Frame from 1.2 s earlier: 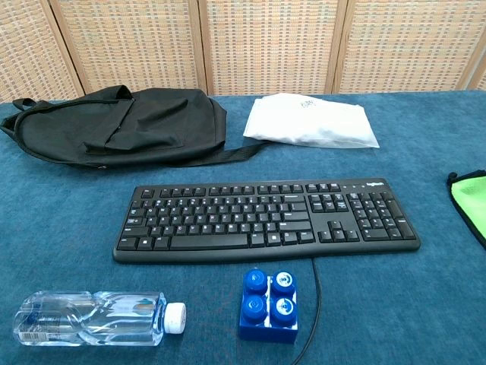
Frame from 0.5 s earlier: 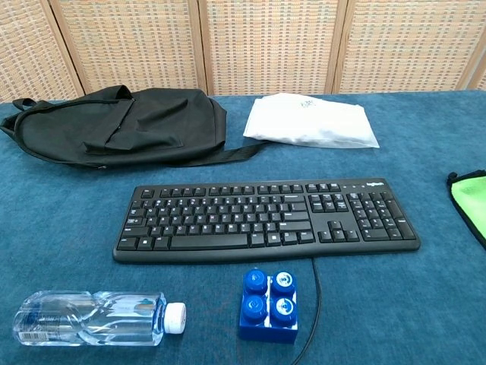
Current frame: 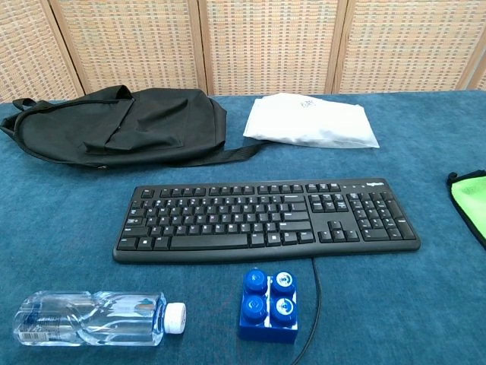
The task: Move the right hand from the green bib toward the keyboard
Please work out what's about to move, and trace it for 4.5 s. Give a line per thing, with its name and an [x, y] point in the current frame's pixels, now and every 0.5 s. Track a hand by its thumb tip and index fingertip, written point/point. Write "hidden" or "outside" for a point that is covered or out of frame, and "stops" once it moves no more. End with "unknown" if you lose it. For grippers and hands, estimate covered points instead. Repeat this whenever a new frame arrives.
right robot hand: outside outside outside [478, 225]/[429, 185] [463, 228]/[408, 192] [460, 223]/[408, 191] [454, 224]/[407, 194] [447, 230]/[401, 203] [444, 235]/[399, 207] [446, 215]/[399, 188]

